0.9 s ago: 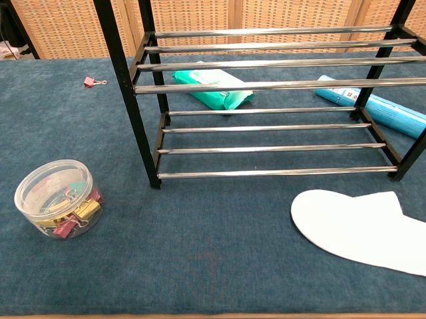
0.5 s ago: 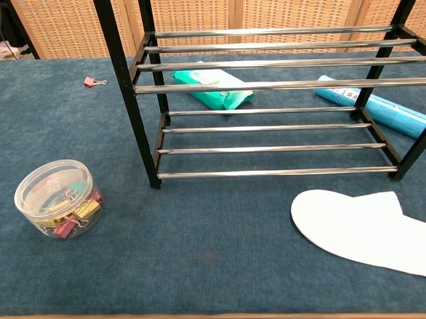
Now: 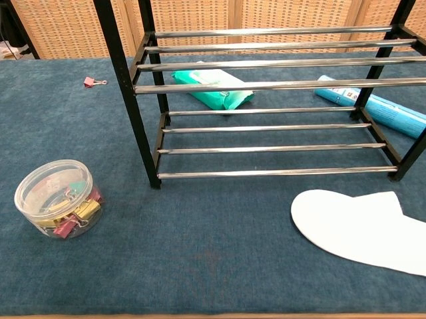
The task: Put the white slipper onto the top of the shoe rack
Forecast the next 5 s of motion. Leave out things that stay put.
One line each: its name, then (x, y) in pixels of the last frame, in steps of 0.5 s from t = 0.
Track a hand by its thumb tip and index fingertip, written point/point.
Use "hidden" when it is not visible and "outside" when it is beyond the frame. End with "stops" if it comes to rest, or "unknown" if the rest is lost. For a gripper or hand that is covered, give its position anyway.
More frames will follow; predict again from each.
white slipper: (377, 233) (377, 233) (377, 233) (377, 233) (377, 233) (392, 228) (408, 201) (421, 119) (415, 97) (396, 107) (380, 100)
black and white robot hand: outside outside (425, 216)/(379, 182) (398, 228)/(355, 200) (386, 233)/(357, 219) (411, 228)/(388, 214) (425, 203)/(414, 187) (425, 123)/(425, 101) (425, 95)/(417, 76) (404, 84)/(389, 66) (379, 68)/(368, 51)

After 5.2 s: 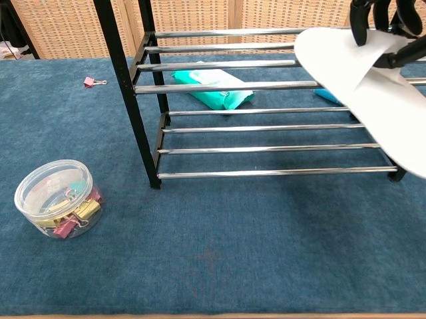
white slipper: (375, 96) (358, 75) (352, 64) (352, 59) (359, 54) stops
black and white robot hand: (370, 61)/(361, 45) (347, 43)/(344, 29) (345, 35)/(346, 22) (346, 33)/(346, 17) (347, 25)/(346, 0) (349, 32)/(332, 1) (360, 38)/(335, 3) (364, 59)/(332, 27) (400, 100)/(373, 85) outside outside

